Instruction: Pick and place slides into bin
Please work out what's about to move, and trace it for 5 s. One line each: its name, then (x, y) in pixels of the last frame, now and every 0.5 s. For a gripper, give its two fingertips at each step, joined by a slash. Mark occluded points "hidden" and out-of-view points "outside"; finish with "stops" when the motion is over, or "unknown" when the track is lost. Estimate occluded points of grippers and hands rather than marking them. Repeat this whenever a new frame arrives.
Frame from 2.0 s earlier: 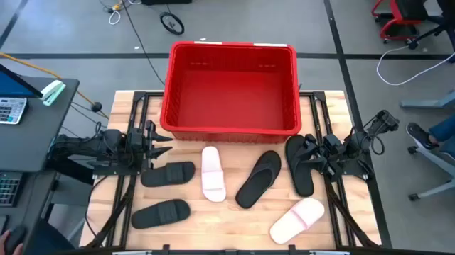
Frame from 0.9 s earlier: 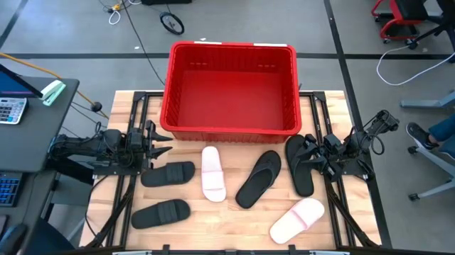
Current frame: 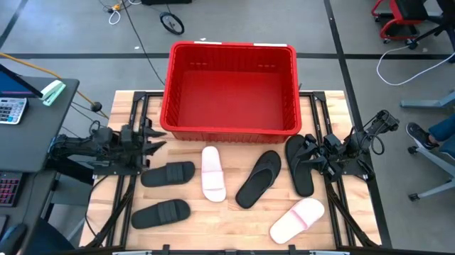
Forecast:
black flip-flop: (299, 166) (299, 166) (299, 166) (299, 166) (299, 166) (299, 166) (299, 165) (299, 164) (297, 170) (286, 185) (251, 141)
black flip-flop: (259, 179) (259, 179) (259, 179) (259, 179) (259, 179) (259, 179) (259, 179) (259, 179) (256, 182) (245, 194) (245, 194)
robot's left gripper: (166, 134)/(166, 142) (158, 108)/(160, 117) (155, 87)/(155, 95) (161, 90)/(162, 98) (166, 92)/(166, 99) (168, 94)/(169, 101) stops
robot's right gripper: (301, 164)/(296, 158) (306, 159)/(303, 151) (324, 166)/(319, 157) (318, 171)/(312, 162) (289, 192)/(284, 185) (290, 185)/(296, 182) (290, 169)/(296, 168) (289, 164)/(295, 163) (289, 165)/(290, 165) (281, 194)/(282, 194) (262, 109)/(262, 109)

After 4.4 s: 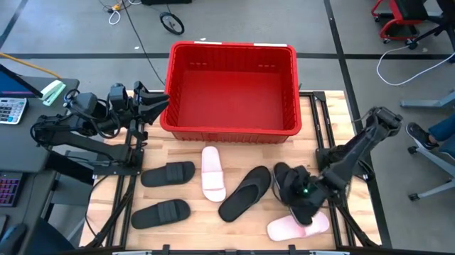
black flip-flop: (293, 194) (258, 150) (223, 106) (210, 79) (213, 96) (215, 97) (210, 102) (205, 106) stops
robot's left gripper: (170, 96)/(170, 102) (170, 96)/(169, 101) (157, 76)/(159, 81) (145, 64)/(150, 68) (154, 71)/(158, 75) (157, 74)/(160, 78) (159, 76)/(162, 79) (165, 86)/(167, 89) (185, 89)/(187, 90) (205, 84)/(207, 86) (209, 95)/(212, 99)
robot's right gripper: (284, 191)/(285, 191) (267, 133)/(268, 133) (218, 83)/(218, 83) (205, 79)/(206, 79) (209, 90)/(209, 90) (207, 92)/(210, 92) (200, 93)/(205, 91) (199, 95)/(204, 94) (217, 74)/(219, 69) (228, 100)/(230, 92) (227, 103)/(231, 96)

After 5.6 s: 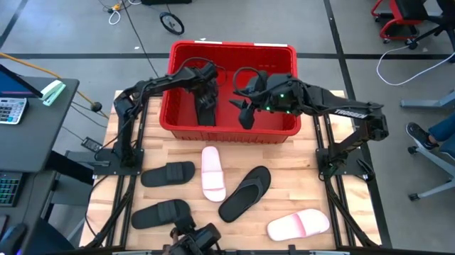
black flip-flop: (205, 106) (205, 106) (205, 106) (205, 106) (205, 106) (203, 105) (199, 100) (194, 96) stops
robot's left gripper: (200, 91)/(205, 97) (198, 88)/(203, 92) (199, 87)/(205, 93) (203, 91)/(209, 97) (201, 94)/(207, 100) (199, 92)/(203, 96) (198, 85)/(198, 85) (190, 76)/(190, 76) (191, 77)/(192, 79) (190, 79)/(195, 84) (191, 66)/(196, 71)
robot's right gripper: (229, 100)/(233, 92) (236, 101)/(240, 93) (236, 101)/(240, 94) (236, 100)/(239, 94) (237, 101)/(240, 95) (238, 103)/(242, 96) (238, 103)/(242, 97) (241, 105)/(244, 99) (241, 105)/(244, 99) (245, 116)/(249, 110) (259, 146)/(262, 140)

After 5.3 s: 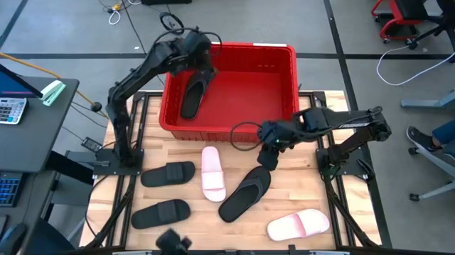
black flip-flop: (245, 194) (245, 194) (245, 194) (247, 195) (250, 197) (253, 200) (253, 208) (250, 144) (236, 92) (225, 88) (221, 93)
robot's left gripper: (201, 57)/(208, 63) (212, 81)/(217, 87) (216, 90)/(219, 95) (216, 90)/(219, 94) (216, 90)/(219, 94) (216, 91)/(219, 95) (218, 106)/(220, 109) (218, 124)/(219, 126) (192, 87)/(193, 88) (186, 75)/(187, 76) (182, 78)/(183, 78)
robot's right gripper: (259, 155)/(263, 149) (254, 186)/(258, 182) (261, 192)/(266, 187) (255, 192)/(262, 184) (257, 192)/(264, 185) (261, 188)/(264, 185) (251, 192)/(251, 192) (256, 122)/(257, 122) (248, 69)/(248, 69) (229, 72)/(229, 72) (224, 84)/(225, 84)

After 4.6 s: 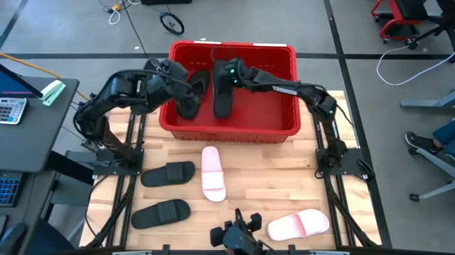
black flip-flop: (223, 89) (221, 94) (219, 98) stops
robot's left gripper: (186, 75)/(186, 76) (181, 78)/(182, 79) (182, 79)/(182, 79) (183, 81)/(184, 82) (191, 99)/(191, 100) (199, 144)/(199, 144) (212, 172)/(217, 181) (217, 176)/(220, 186) (213, 186)/(215, 195) (201, 200)/(205, 208) (216, 201)/(219, 206)
robot's right gripper: (227, 77)/(227, 77) (224, 83)/(225, 83) (220, 84)/(225, 83) (219, 77)/(225, 76) (225, 98)/(228, 96) (245, 152)/(247, 146) (261, 202)/(262, 194) (269, 217)/(271, 210) (273, 242)/(277, 235) (278, 248)/(281, 240) (279, 248)/(281, 240)

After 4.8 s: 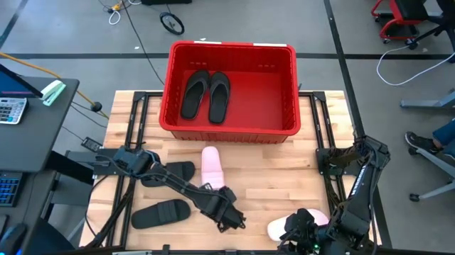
black flip-flop: (219, 98) (219, 98) (219, 98) (219, 98) (219, 98) (219, 98) (219, 98) (219, 98) (219, 98) (208, 97) (205, 97)
pink slide: (213, 174) (213, 174) (213, 174) (212, 172) (216, 183) (232, 168) (240, 113) (248, 99) (251, 101) (243, 103) (242, 104)
robot's left gripper: (214, 204)/(219, 211) (216, 203)/(218, 209) (217, 198)/(220, 208) (213, 192)/(217, 200) (218, 212)/(218, 212) (239, 204)/(239, 204) (249, 117)/(250, 117) (255, 99)/(255, 99) (269, 105)/(269, 105) (262, 95)/(267, 94) (269, 87)/(276, 84)
robot's right gripper: (279, 248)/(281, 240) (278, 249)/(280, 241) (278, 250)/(280, 242) (276, 250)/(279, 242) outside/(277, 247) outside (268, 232)/(268, 223) (279, 173)/(281, 165) (301, 126)/(303, 120) (306, 129)/(308, 122) (305, 131)/(307, 124)

